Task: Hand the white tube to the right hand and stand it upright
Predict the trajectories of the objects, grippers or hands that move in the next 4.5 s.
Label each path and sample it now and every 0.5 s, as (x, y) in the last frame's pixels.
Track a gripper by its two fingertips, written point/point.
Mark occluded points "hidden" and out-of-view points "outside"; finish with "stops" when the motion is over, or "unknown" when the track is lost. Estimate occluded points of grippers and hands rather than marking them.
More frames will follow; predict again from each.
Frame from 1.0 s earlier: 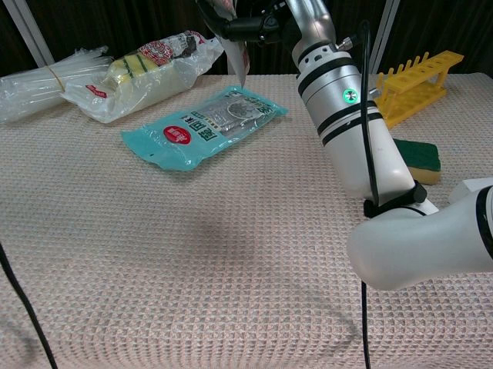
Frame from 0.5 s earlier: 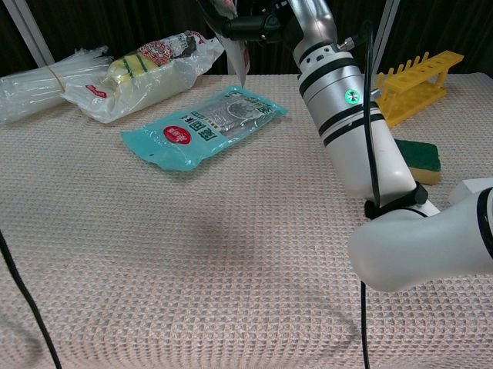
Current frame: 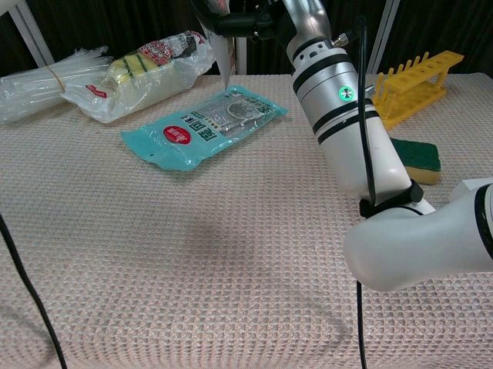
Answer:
white tube: (216, 10) (210, 16) (202, 23) (194, 28) (192, 29) (193, 31) (199, 32) (216, 32) (287, 60) (321, 106)
right gripper: (192, 0)/(208, 1) (187, 4)/(202, 5) (181, 11)/(195, 12) (175, 18)/(189, 17) (172, 21)/(187, 20) (173, 22)/(188, 21) (176, 25)/(192, 23) (193, 22)/(209, 21) (270, 50)/(282, 45) (310, 94)/(316, 83)

